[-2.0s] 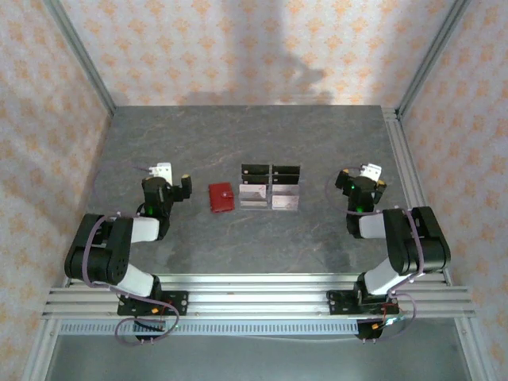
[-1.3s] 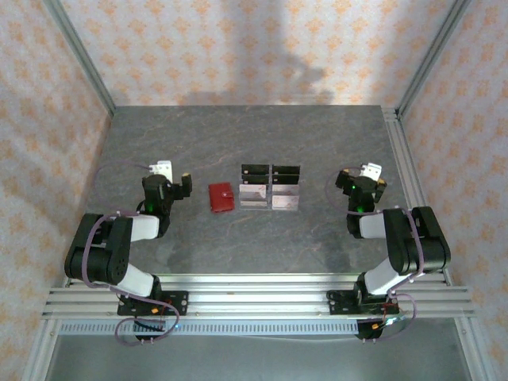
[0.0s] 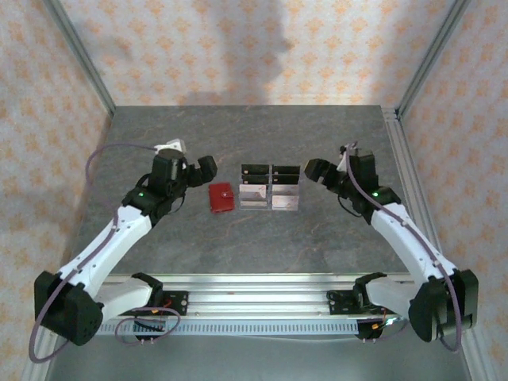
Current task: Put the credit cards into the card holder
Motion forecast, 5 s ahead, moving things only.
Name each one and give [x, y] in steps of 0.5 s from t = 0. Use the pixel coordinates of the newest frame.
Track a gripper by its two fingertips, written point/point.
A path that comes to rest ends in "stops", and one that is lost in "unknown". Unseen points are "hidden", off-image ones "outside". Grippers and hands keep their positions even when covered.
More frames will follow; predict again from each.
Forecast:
clear acrylic stand with cards: [269, 187] [269, 187] [271, 187] [282, 185] [299, 182] [306, 181] stops
robot's left gripper: [182, 170]/[209, 162] [215, 175]/[239, 166] [236, 167]/[259, 159] [256, 159]/[280, 152] [281, 150]/[304, 143] [287, 148]/[311, 142] [243, 126]/[268, 116] [164, 172]/[188, 156] [152, 193]/[172, 173] stops
robot's right gripper: [309, 167]/[328, 176] [295, 186]/[314, 195] [292, 185]/[309, 196] [298, 176]/[313, 189] [315, 178]/[327, 194] [332, 168]/[347, 189] [314, 161]/[327, 170] [240, 182]/[254, 181] [223, 189]/[235, 185] [221, 192]/[233, 188] [220, 195]/[231, 191]

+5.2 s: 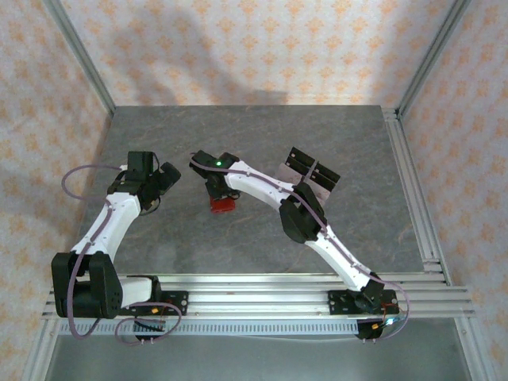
red leather card holder: [221, 197] [222, 197] [225, 198] [228, 198] [230, 199] [234, 198] [238, 196] [243, 193] [238, 192] stops
robot's left gripper: [152, 195]/[172, 175] [152, 195]/[172, 175] [159, 198]/[178, 179] [186, 202]/[205, 186] [202, 202]/[217, 187] [213, 198]/[224, 188] [219, 192]/[219, 192] [212, 196]/[224, 186] [213, 193]/[224, 180] [218, 188]/[226, 176] [224, 183]/[224, 182]
robot's right gripper: [221, 195]/[231, 191] [225, 194]/[227, 193] [229, 193]/[229, 193] [236, 190]/[236, 190] [235, 189]/[235, 189] [236, 192]/[236, 192] [243, 191]/[243, 191] [248, 185]/[248, 185] [242, 184]/[242, 184] [238, 184]/[238, 184] [238, 184]/[238, 184]

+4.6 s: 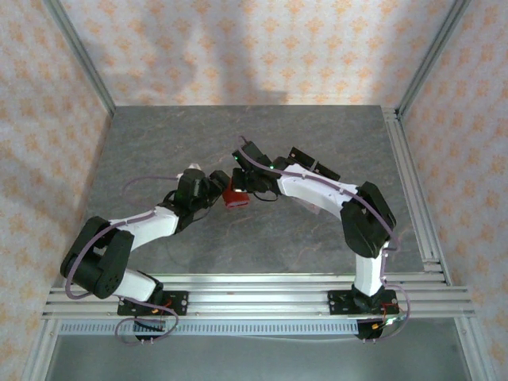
red leather card holder: [235, 193] [236, 192] [233, 196] [239, 204] [246, 213] [250, 218] [252, 219] [254, 219] [256, 220] [253, 213] [242, 214]
robot's left gripper: [219, 188]/[227, 177] [224, 183]/[224, 183] [222, 187]/[223, 186] [211, 208]/[223, 201] [219, 208]/[236, 205] [230, 210]/[247, 214] [242, 218]/[259, 227] [246, 222]/[262, 231] [239, 214]/[255, 221] [205, 200]/[224, 202] [200, 206]/[220, 207]
robot's right gripper: [238, 184]/[238, 184] [239, 185]/[239, 185] [254, 185]/[254, 185] [259, 210]/[259, 210] [257, 208]/[257, 208] [270, 218]/[270, 218] [275, 221]/[275, 221] [278, 224]/[278, 224] [278, 222]/[278, 222] [258, 191]/[258, 191] [243, 193]/[243, 193]

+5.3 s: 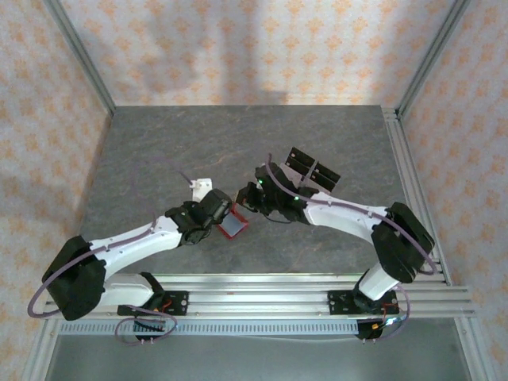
red leather card holder: [229, 221] [239, 217] [254, 219] stops
robot's left gripper: [196, 204]/[216, 203] [197, 205]/[217, 204] [201, 211]/[220, 211] [210, 213]/[229, 213] [211, 212]/[230, 212] [201, 206]/[221, 203] [212, 206]/[233, 205] [219, 208]/[235, 205] [225, 210]/[236, 207] [231, 208]/[240, 205] [225, 206]/[237, 203]
robot's right gripper: [237, 199]/[237, 199] [276, 213]/[276, 213] [290, 227]/[290, 227] [288, 226]/[295, 228] [276, 202]/[284, 205] [261, 222]/[262, 222] [270, 229]/[270, 229] stops

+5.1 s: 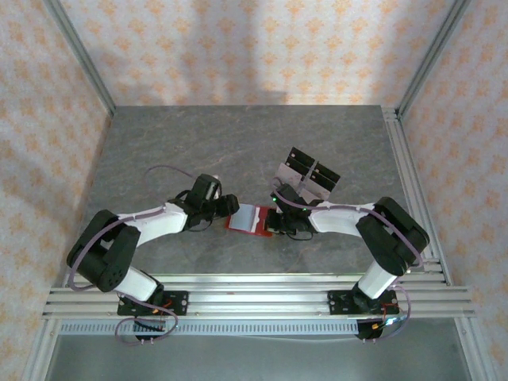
robot's left gripper: [224, 208]/[236, 204] [225, 212]/[237, 208] [231, 210]/[242, 207] [233, 205]/[240, 203] [235, 205]/[240, 204] [238, 205]/[238, 205] [234, 204]/[234, 204] [233, 205]/[233, 205] [250, 204]/[250, 204] [255, 205]/[255, 205] [249, 205]/[249, 205]
robot's right gripper: [268, 228]/[268, 228] [268, 228]/[268, 228] [268, 229]/[268, 229] [267, 229]/[267, 229] [267, 229]/[267, 229] [267, 228]/[268, 229] [260, 222]/[268, 223] [267, 220]/[270, 221] [269, 221]/[269, 221] [269, 221]/[269, 221] [274, 213]/[281, 214]

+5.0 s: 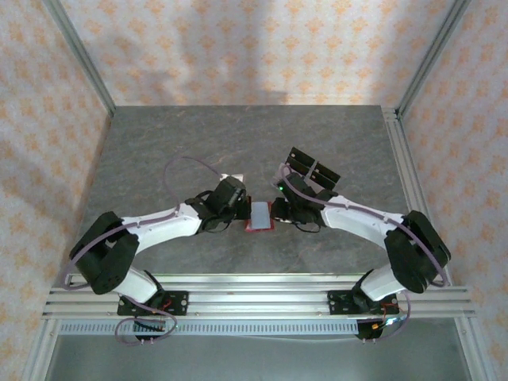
robot's left gripper: [249, 205]/[249, 205] [241, 209]/[241, 209] [237, 211]/[238, 211] [218, 215]/[230, 214] [216, 219]/[225, 219] [218, 219]/[225, 219] [218, 220]/[225, 219] [218, 220]/[225, 220] [218, 220]/[225, 219] [218, 219]/[225, 219] [209, 214]/[224, 213]
robot's right gripper: [274, 213]/[281, 214] [263, 212]/[271, 213] [260, 214]/[270, 215] [259, 213]/[270, 215] [251, 214]/[263, 215] [244, 214]/[255, 216] [252, 204]/[264, 206] [257, 213]/[269, 215] [256, 217]/[268, 218] [248, 217]/[259, 219] [246, 218]/[257, 221]

